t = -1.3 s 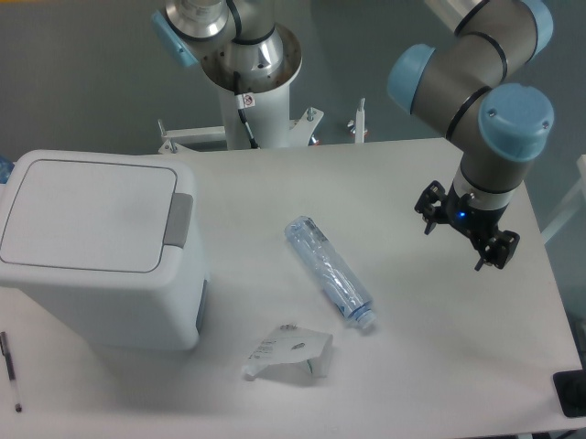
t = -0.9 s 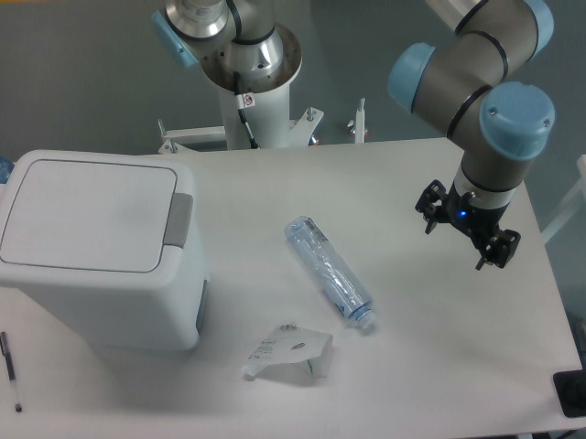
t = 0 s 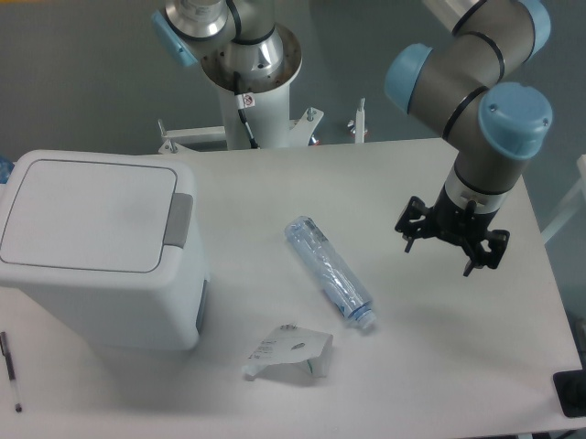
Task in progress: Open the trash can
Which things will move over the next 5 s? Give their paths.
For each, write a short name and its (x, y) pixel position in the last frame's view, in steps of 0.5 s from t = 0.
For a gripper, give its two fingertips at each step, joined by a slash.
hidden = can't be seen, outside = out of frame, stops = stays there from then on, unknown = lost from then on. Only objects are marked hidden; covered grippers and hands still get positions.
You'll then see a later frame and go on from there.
white trash can lid: (89, 216) (89, 216) (89, 216) (89, 216) (89, 216) (89, 216) (89, 216) (89, 216) (89, 216) (84, 209) (44, 188)
gripper: (463, 270)/(409, 249) (446, 276)/(391, 261) (399, 277)/(343, 262) (338, 289)/(276, 274) (289, 279)/(226, 261) (264, 250)/(201, 229) (259, 245)/(196, 225) (255, 242)/(194, 222) (253, 240)/(191, 220) stops

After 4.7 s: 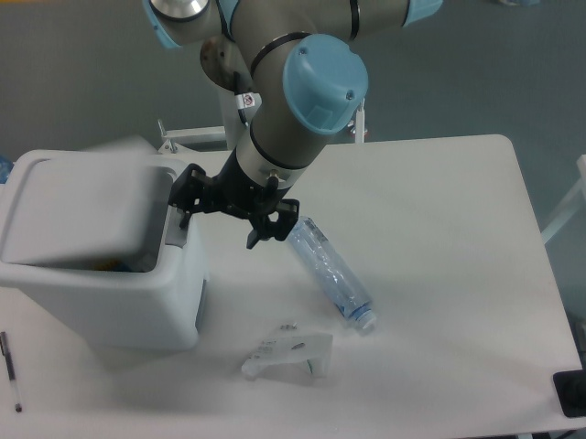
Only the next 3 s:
white trash can lid: (80, 204) (16, 176) (11, 181) stops
gripper: (249, 241)/(188, 222) (250, 242)/(189, 223) (259, 239)/(196, 220) (314, 253)/(251, 237) (400, 285)/(339, 269) (481, 287)/(425, 262) (523, 305)/(466, 274)

